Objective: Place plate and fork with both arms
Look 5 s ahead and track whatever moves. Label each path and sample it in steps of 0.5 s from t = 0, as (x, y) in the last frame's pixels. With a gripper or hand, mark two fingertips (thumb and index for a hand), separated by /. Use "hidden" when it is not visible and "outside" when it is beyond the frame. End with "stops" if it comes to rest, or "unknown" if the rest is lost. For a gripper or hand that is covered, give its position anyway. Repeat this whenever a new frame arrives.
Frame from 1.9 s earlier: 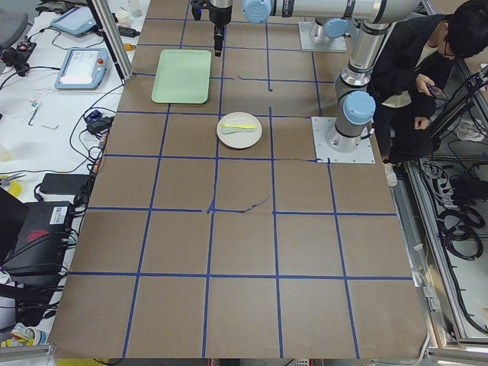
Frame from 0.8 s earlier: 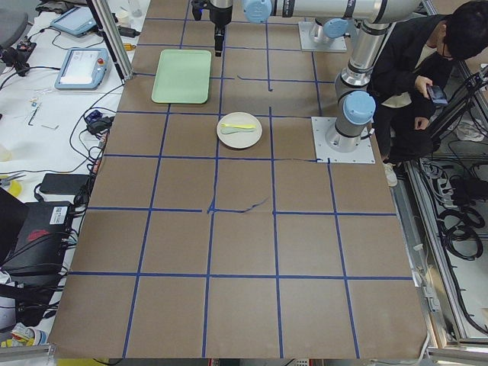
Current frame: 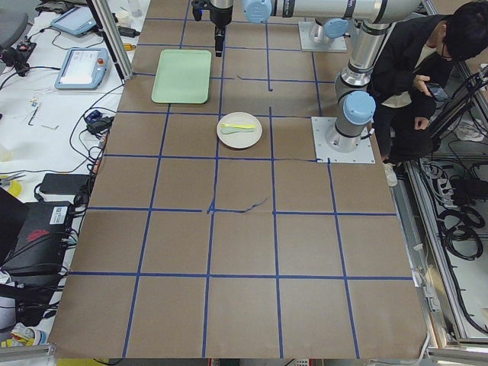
white round plate: (239, 130) (239, 130) (239, 130) (239, 130) (239, 130) (239, 130) (236, 128) (229, 124) (196, 98) (189, 87) (181, 76)
yellow plastic fork: (238, 126) (238, 126) (238, 126) (238, 126) (238, 126) (238, 126) (235, 124) (228, 120) hidden hidden hidden
pale green spoon: (237, 130) (237, 130) (237, 130) (237, 130) (237, 130) (237, 130) (234, 128) (227, 125) hidden hidden hidden
right gripper: (219, 57)/(219, 54) (219, 57)/(219, 54) (219, 58)/(219, 55) (221, 85)/(221, 81) (226, 131)/(226, 126) (233, 146)/(233, 139) (234, 152)/(234, 144) (227, 147)/(227, 142) (193, 122)/(193, 119) (184, 108)/(184, 105) (175, 94)/(175, 91)

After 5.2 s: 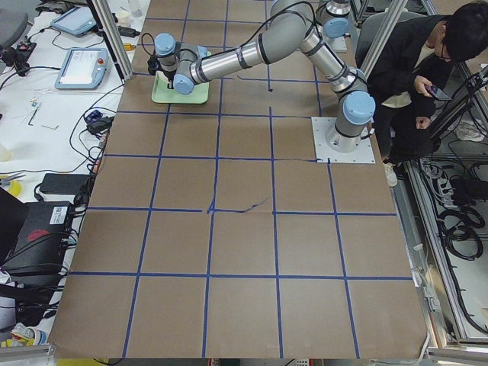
right gripper: (171, 88)/(171, 85) (189, 78)/(189, 75) (207, 68)/(207, 64) (225, 57)/(225, 54) stops
human hand on the left: (432, 85)/(432, 97) (432, 85)/(432, 97) (431, 86)/(431, 97) (431, 87)/(430, 98) (429, 88)/(429, 98) (432, 86)/(432, 96) (435, 84)/(435, 95) (437, 81)/(437, 93) (446, 72)/(448, 84) (456, 62)/(459, 73) (459, 63)/(463, 73)

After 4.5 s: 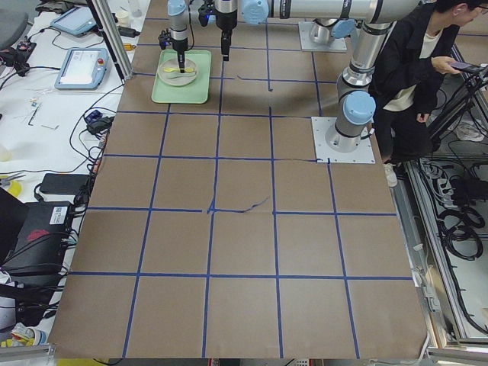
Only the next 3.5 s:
yellow plastic fork: (178, 69) (175, 60) (178, 55) (184, 52) (184, 55) stops
left gripper: (182, 73)/(182, 69) (179, 63)/(179, 60) (182, 58)/(182, 55) (187, 55)/(187, 52) (188, 57)/(188, 54) outside outside outside
human hand on the left: (457, 61)/(460, 72) (459, 63)/(463, 74) (459, 66)/(463, 77) stops
human hand on the right: (417, 120)/(422, 122) (418, 120)/(422, 121) (419, 120)/(423, 122) (420, 120)/(424, 122) (419, 118)/(423, 121) (419, 117)/(423, 119) (420, 111)/(425, 114) (424, 102)/(427, 104)

